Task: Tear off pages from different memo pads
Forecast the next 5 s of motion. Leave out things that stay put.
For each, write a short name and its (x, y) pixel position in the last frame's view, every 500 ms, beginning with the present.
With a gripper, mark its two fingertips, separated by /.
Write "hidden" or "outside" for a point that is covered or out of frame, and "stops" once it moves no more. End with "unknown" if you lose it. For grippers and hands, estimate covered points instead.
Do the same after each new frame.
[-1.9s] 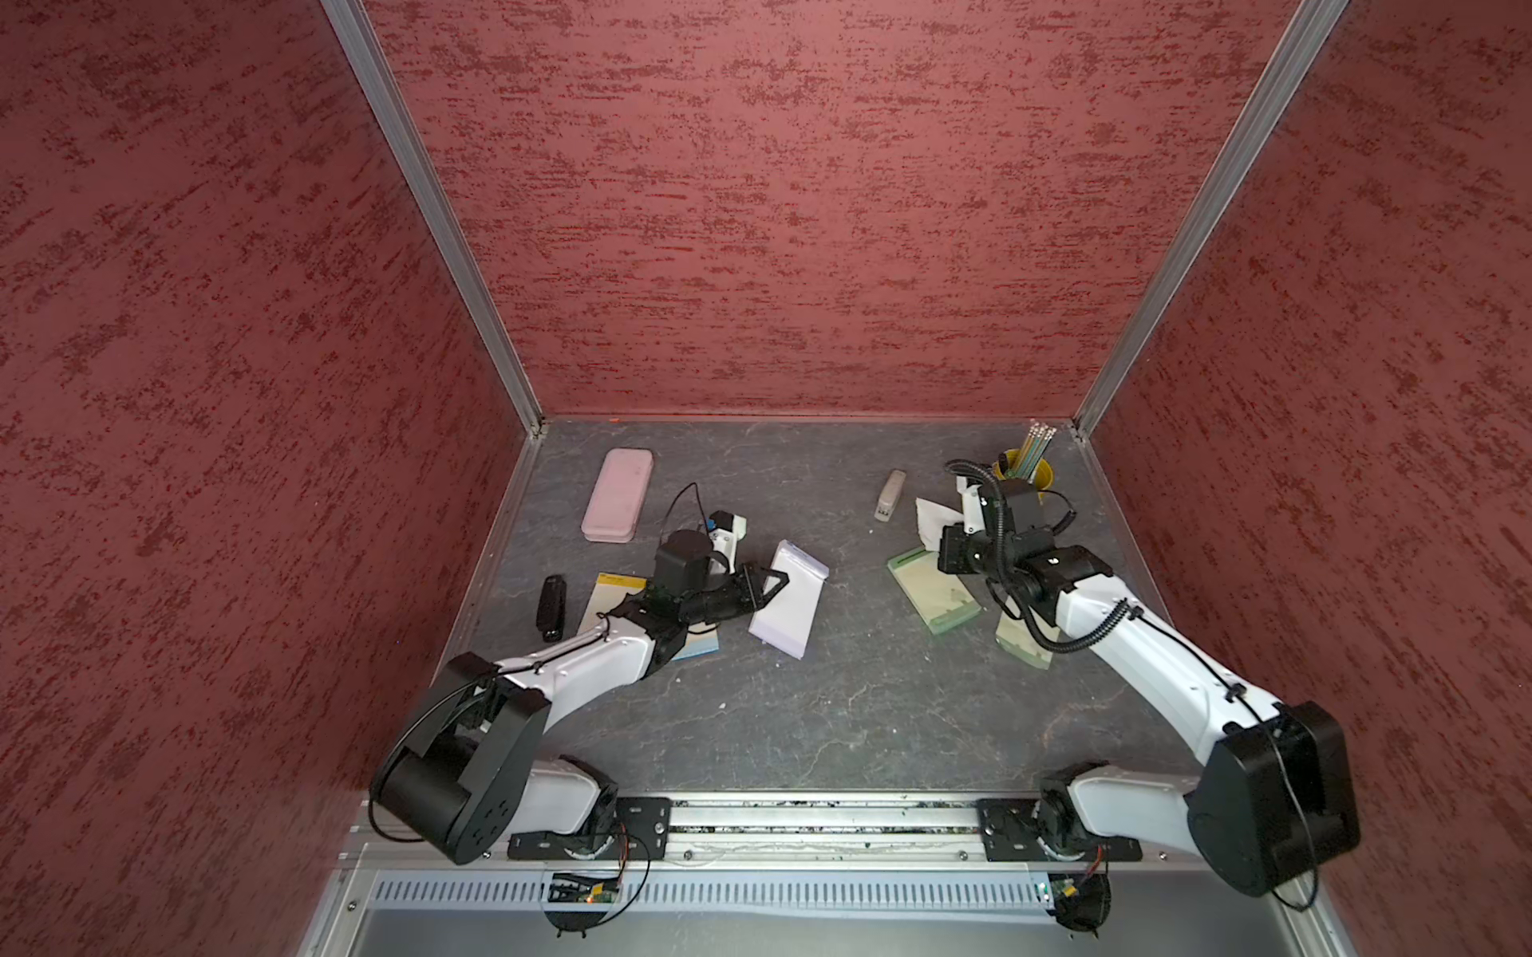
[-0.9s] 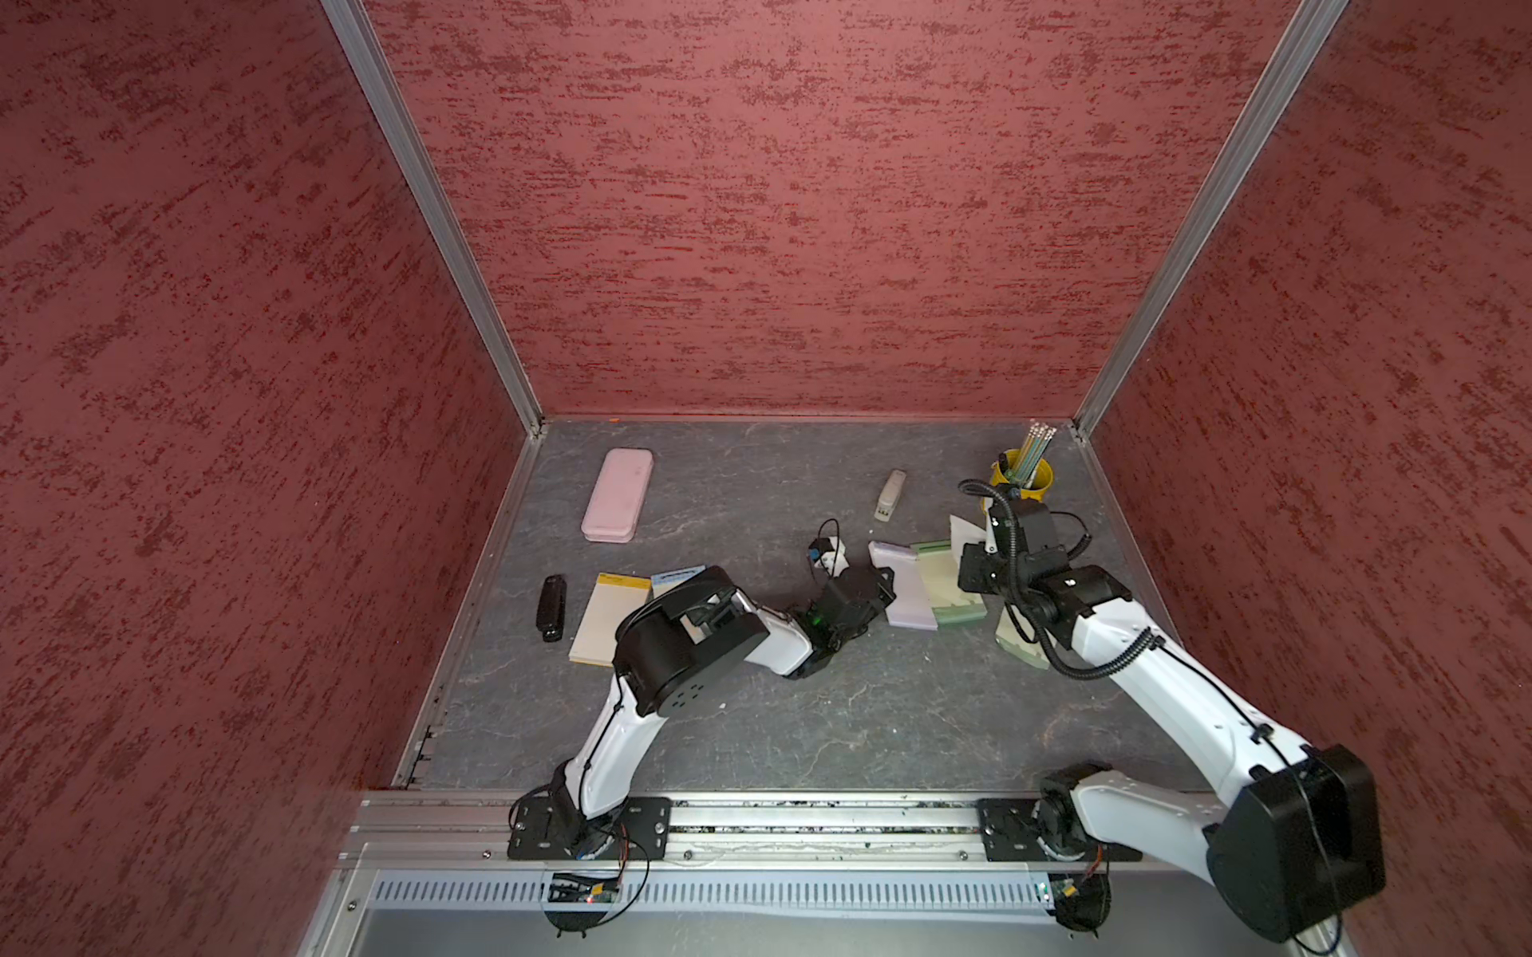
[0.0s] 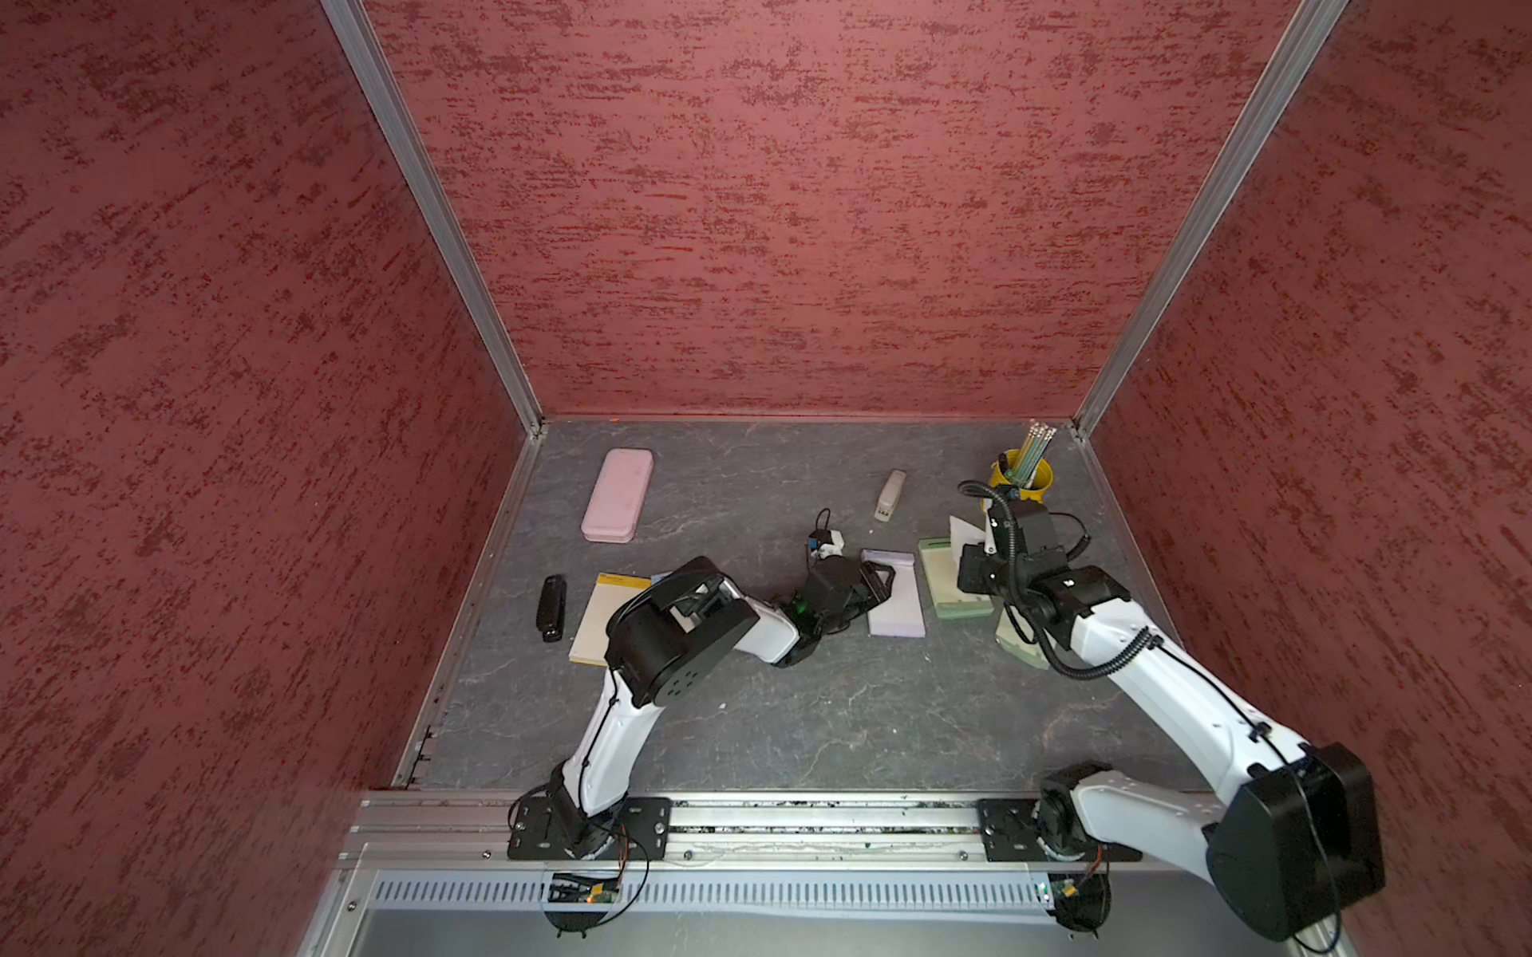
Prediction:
lavender paper sheet: (969, 541) hidden hidden hidden (821, 517) stops
robot's left gripper: (871, 581)/(891, 570) (777, 567)/(814, 551) (637, 578)/(680, 551) (634, 593)/(677, 567) (641, 621)/(682, 596) (647, 638)/(684, 616) (666, 628)/(687, 614) (673, 627)/(688, 617) stops
robot's right gripper: (972, 558)/(972, 558) (902, 539)/(902, 539) (848, 500)/(851, 499) (790, 536)/(819, 522) (770, 555)/(790, 555) (728, 607)/(744, 609) (718, 610)/(723, 611) stops

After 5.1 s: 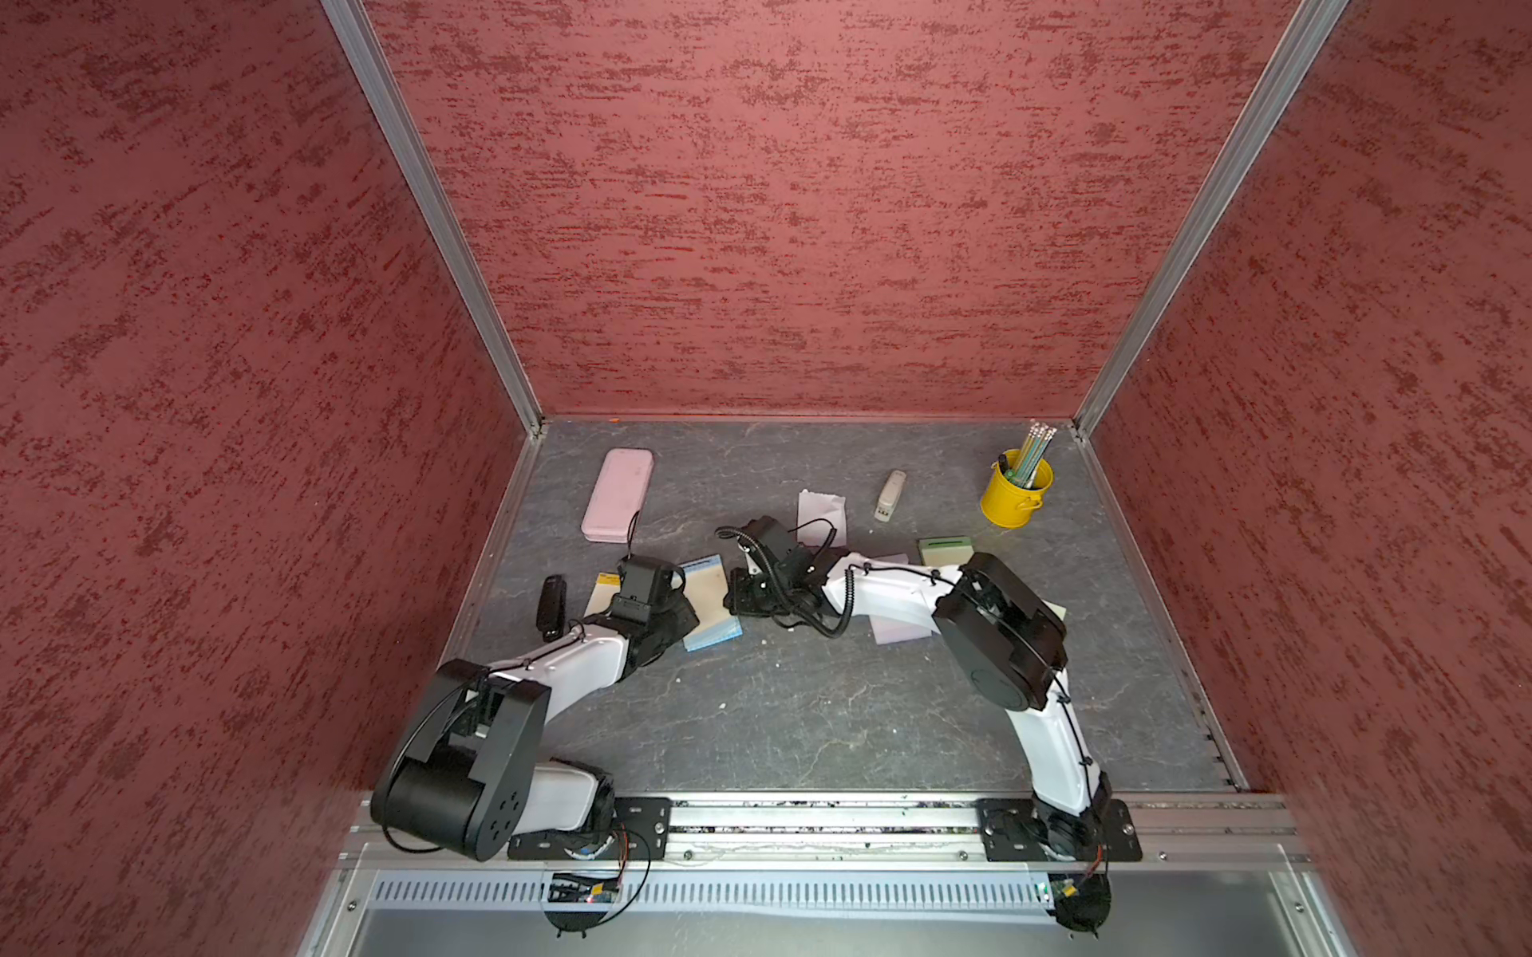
blue and cream memo pad: (706, 603) (709, 603) (731, 609) (755, 599) (757, 600) (759, 603) (764, 603) (769, 603) stops
robot's left gripper: (682, 620)/(687, 616) (685, 622)/(690, 617) (674, 604)/(699, 581) (718, 596)/(741, 574) (730, 558)/(739, 548) (736, 560)/(738, 556) (733, 555)/(737, 551) (758, 553)/(762, 550) (761, 556)/(766, 555) stops
robot's right gripper: (724, 603)/(728, 603) (727, 600)/(728, 600) (755, 593)/(756, 593) (776, 579)/(777, 580) (783, 592)/(784, 593) (789, 598)/(789, 598) (805, 594)/(816, 596) (791, 645)/(816, 612) (781, 653)/(801, 617) (779, 660)/(796, 625) (782, 660)/(791, 640)

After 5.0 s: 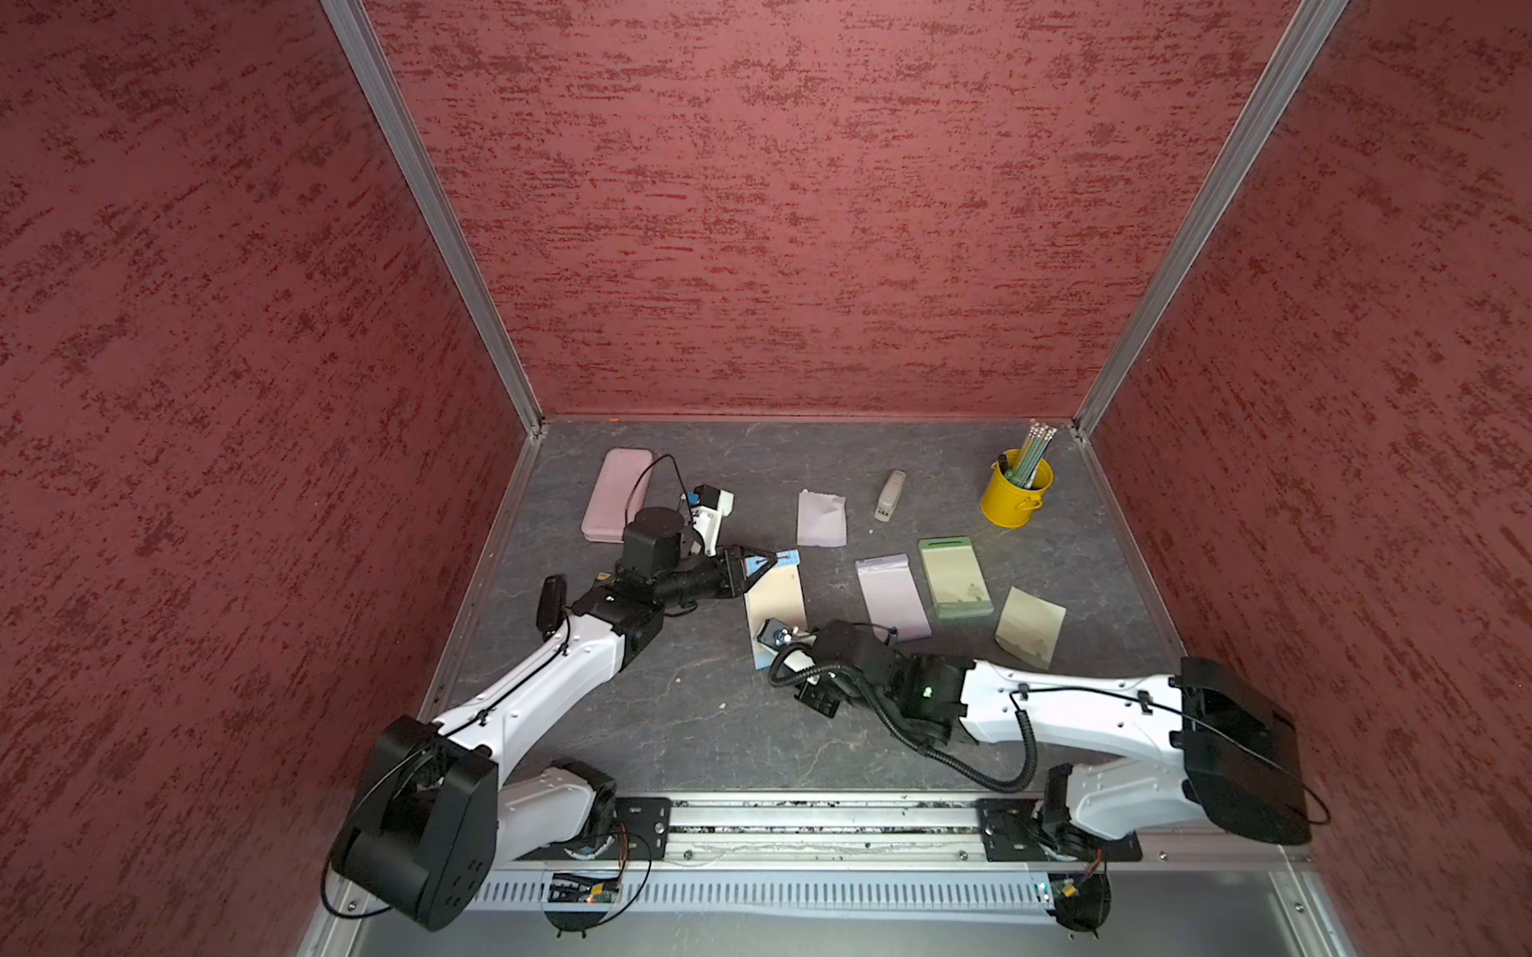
robot's right gripper: (782, 661)/(791, 641) (780, 652)/(790, 634) (761, 657)/(785, 628) (753, 646)/(786, 625) (770, 642)/(796, 626) (777, 631)/(788, 622) (785, 621)/(785, 621) (795, 641)/(810, 621) (792, 659)/(807, 626) stops

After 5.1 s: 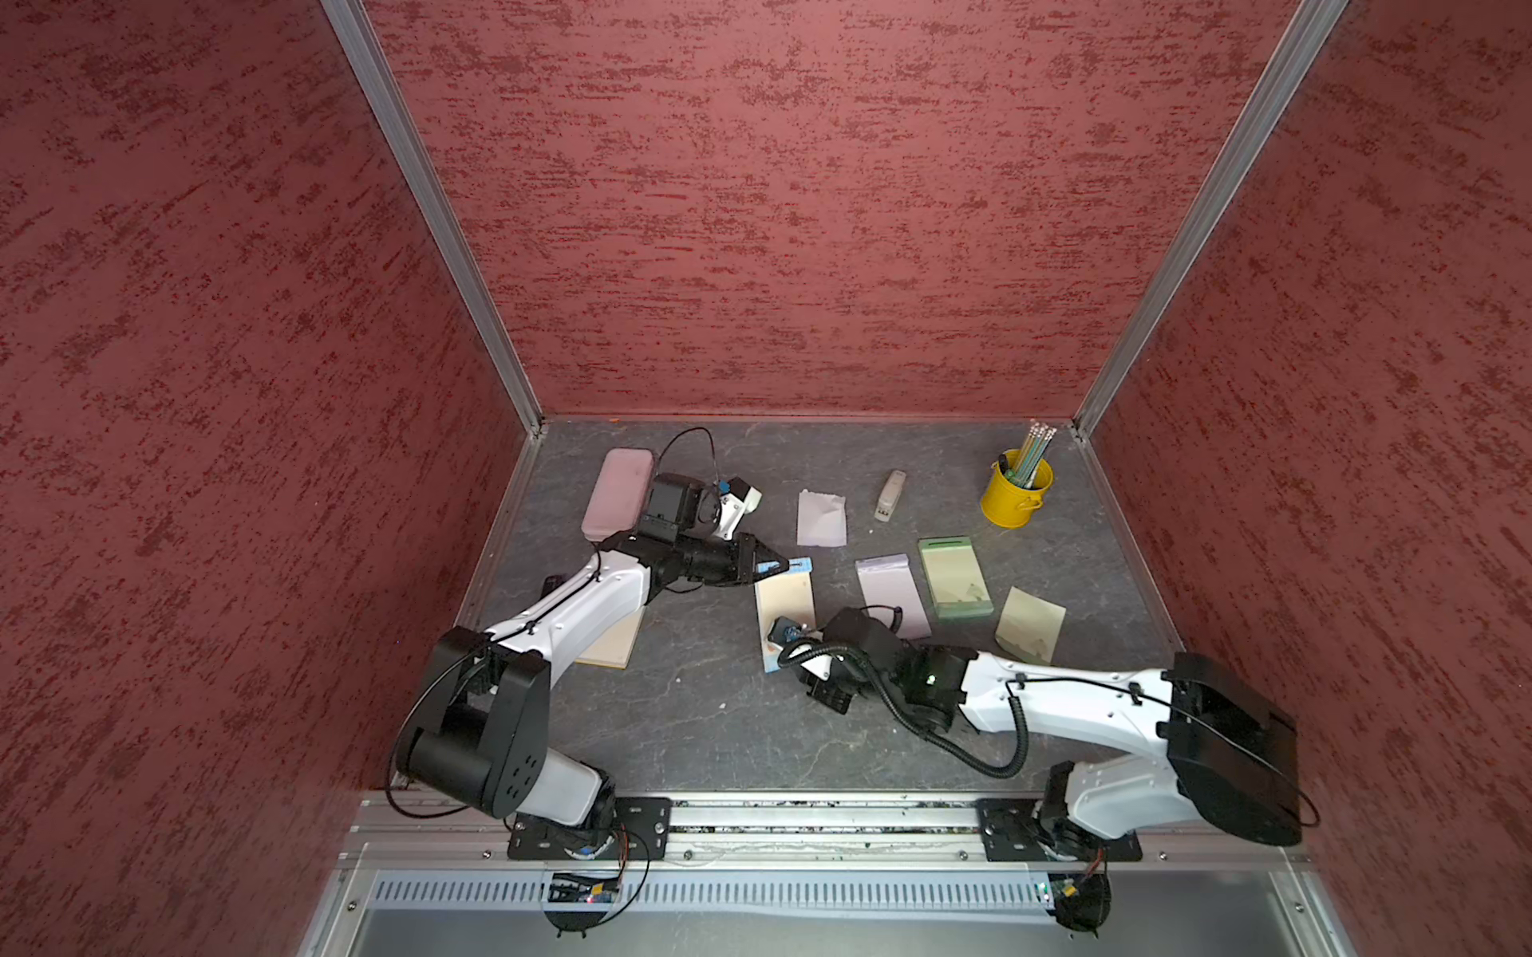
robot's right gripper: (792, 664)/(799, 646) (786, 648)/(791, 637) (780, 673)/(794, 635) (780, 679)/(791, 642) (783, 663)/(791, 642) (781, 648)/(784, 641) (781, 645)/(781, 645) (795, 625)/(795, 625) (795, 638)/(821, 615) (763, 662)/(791, 632) (764, 655)/(792, 629)

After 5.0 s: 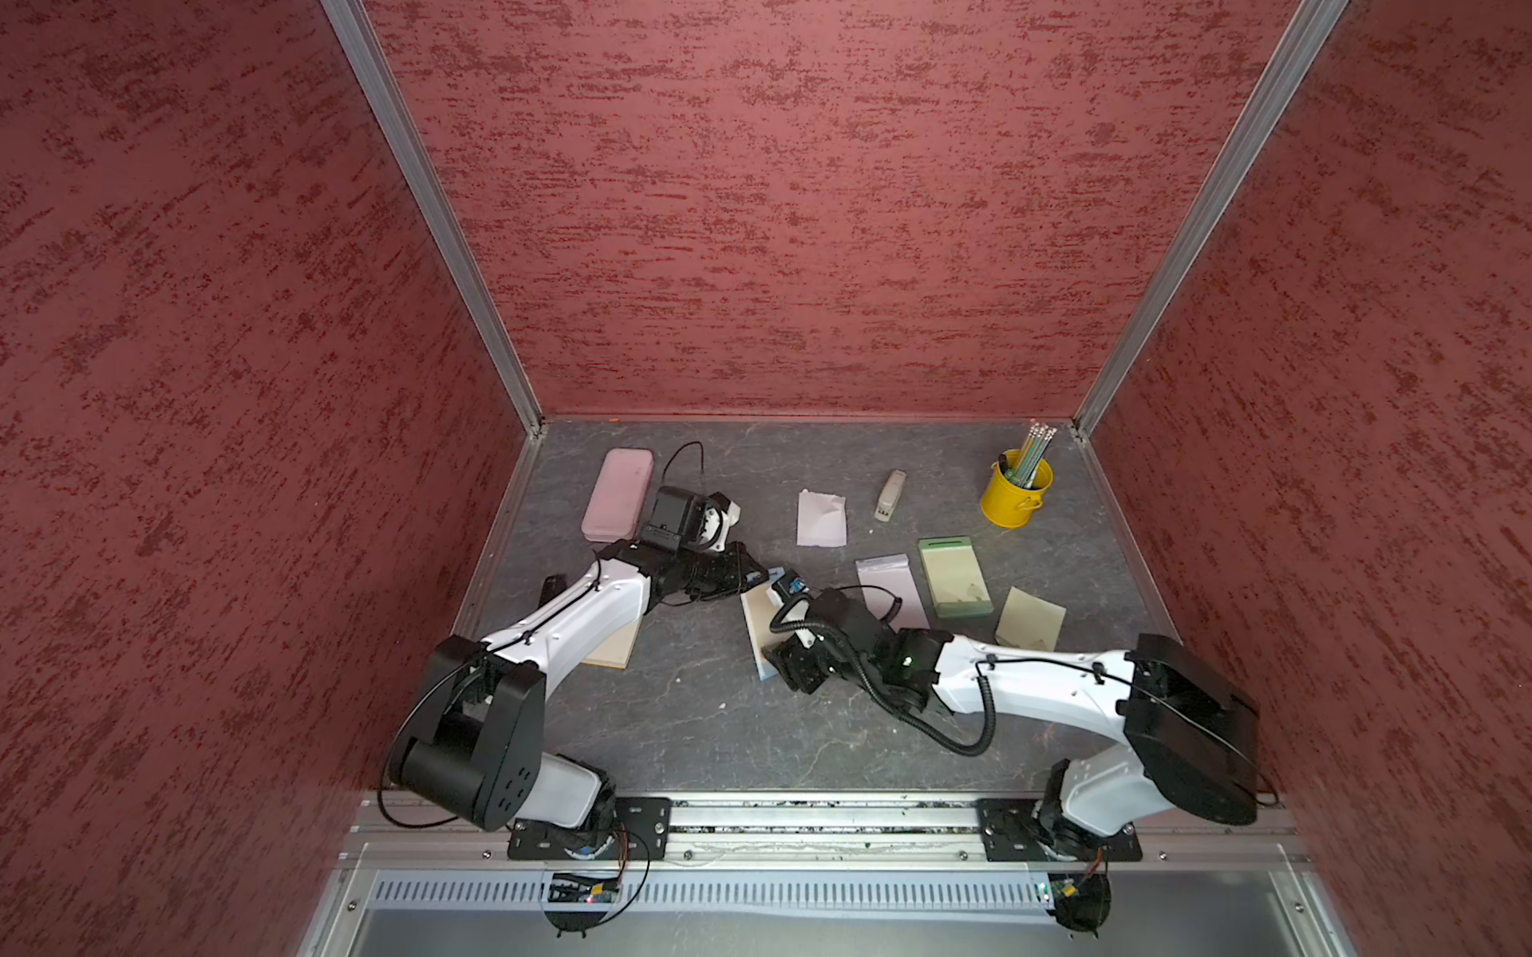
robot's left gripper: (759, 578)/(766, 576) (759, 576)/(766, 574) (761, 574)/(768, 573) (768, 577)/(775, 576) (772, 579)/(778, 579) (784, 589)/(790, 589) (789, 593)/(795, 593) (787, 589)/(793, 588) (776, 583)/(782, 581) stops
robot's right gripper: (764, 655)/(792, 629) (764, 659)/(784, 641) (770, 648)/(779, 640) (781, 642)/(782, 641) (785, 640)/(795, 632) (793, 629)/(803, 622) (796, 615)/(806, 610) (786, 610)/(799, 607) (785, 604)/(801, 596) (808, 649)/(825, 620) (796, 657)/(813, 625)

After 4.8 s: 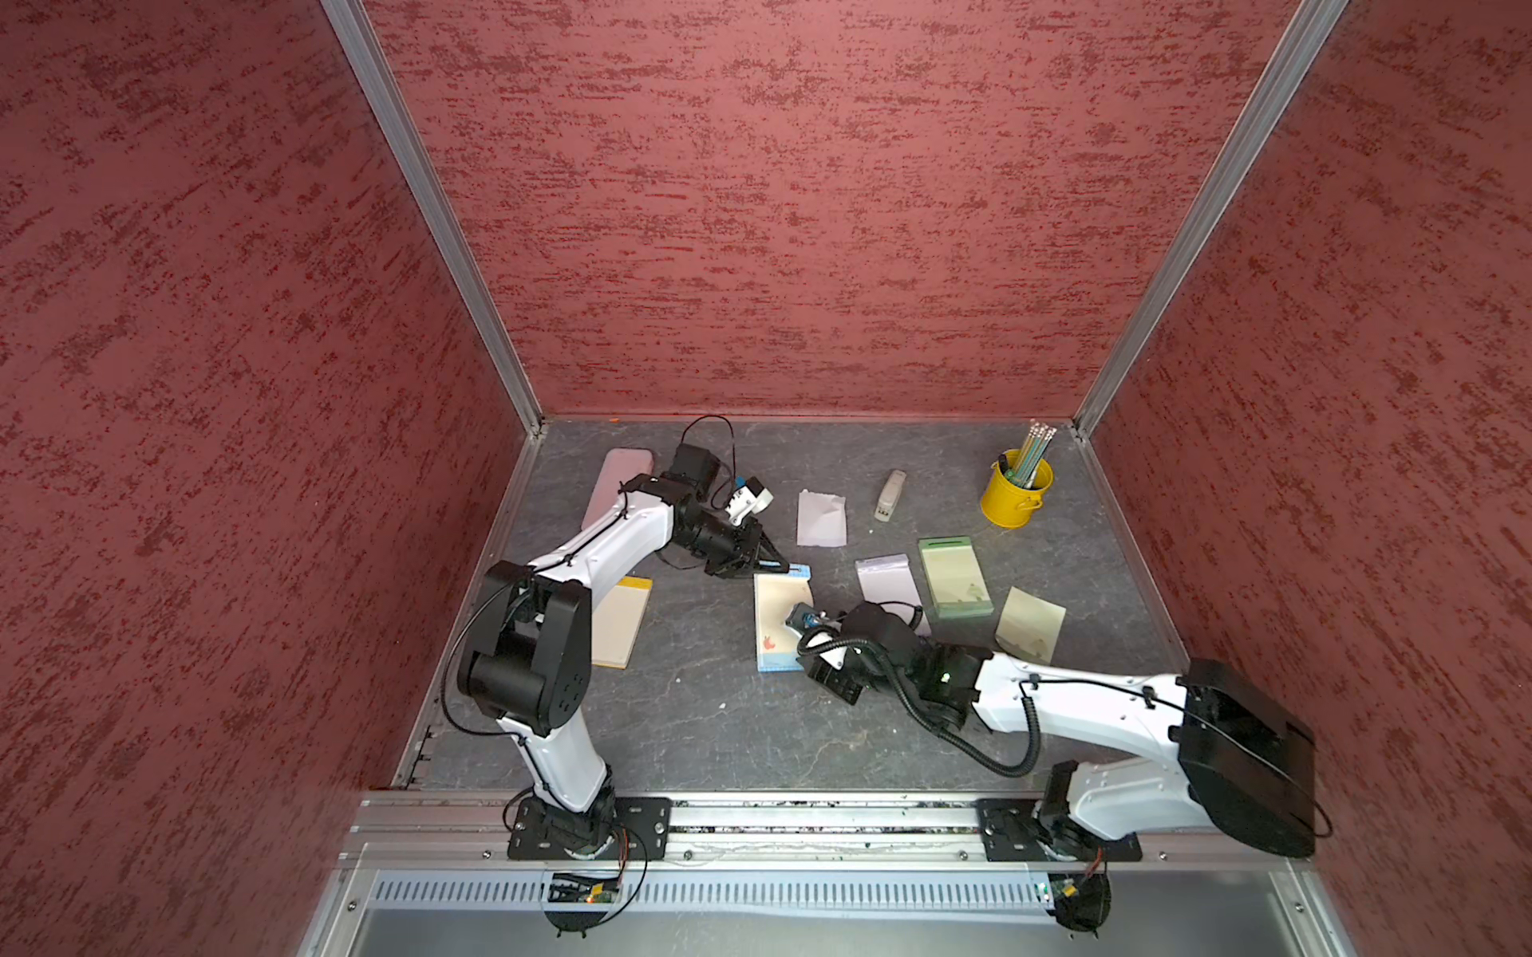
blue and cream memo pad: (783, 617) (785, 620) (788, 624) (790, 628) (792, 632) (792, 639) (792, 647) (792, 655) (788, 665) (786, 668) (781, 645)
robot's left gripper: (781, 572)/(787, 570) (784, 575)/(789, 573) (786, 576)/(791, 575) (787, 578)/(792, 577) (793, 586)/(798, 584) (793, 602)/(799, 600) (793, 608)/(800, 607) (791, 614)/(797, 613) (793, 622)/(799, 622) (791, 623)/(797, 622) (785, 596)/(790, 594)
robot's right gripper: (800, 661)/(815, 629) (788, 666)/(804, 631) (779, 670)/(792, 637) (777, 674)/(789, 644) (779, 667)/(788, 646) (786, 643)/(801, 616) (787, 639)/(803, 614) (797, 628)/(817, 599) (793, 632)/(804, 609) (791, 640)/(791, 640) (784, 632)/(795, 611)

